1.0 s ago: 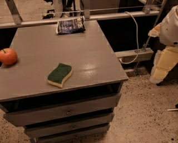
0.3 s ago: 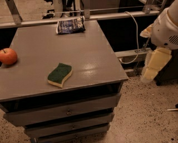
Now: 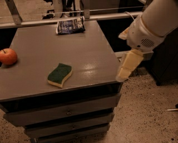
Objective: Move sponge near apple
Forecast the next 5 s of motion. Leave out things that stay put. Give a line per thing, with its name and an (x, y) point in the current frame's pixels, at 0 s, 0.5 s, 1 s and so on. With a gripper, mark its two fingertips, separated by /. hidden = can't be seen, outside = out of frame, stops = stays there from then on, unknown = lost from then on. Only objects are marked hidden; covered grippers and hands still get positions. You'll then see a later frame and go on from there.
green and yellow sponge: (60, 75) (60, 75) (60, 75) (60, 75) (60, 74) (60, 70) (61, 63) (63, 55) (60, 50) (50, 45) (40, 45)
robot gripper with yellow fingers: (120, 80)/(119, 37) (95, 79)/(98, 39) (73, 83)/(78, 45) (64, 86)/(70, 50) (61, 85)/(66, 56) (59, 81)/(63, 58) (61, 73)/(65, 51) (63, 65)/(67, 44) (61, 60)/(65, 39) (50, 54)/(54, 34) (41, 54)/(44, 35)

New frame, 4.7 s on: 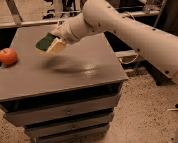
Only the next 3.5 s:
green and yellow sponge: (47, 43) (37, 46) (30, 49) (29, 52) (29, 53) (31, 54) stops
robot gripper with yellow fingers: (48, 53)/(52, 33) (38, 55)/(39, 36) (31, 58)/(33, 39) (31, 60)/(31, 41) (30, 61)/(30, 43) (30, 62)/(32, 37) (36, 61)/(40, 32) (44, 60)/(51, 27)

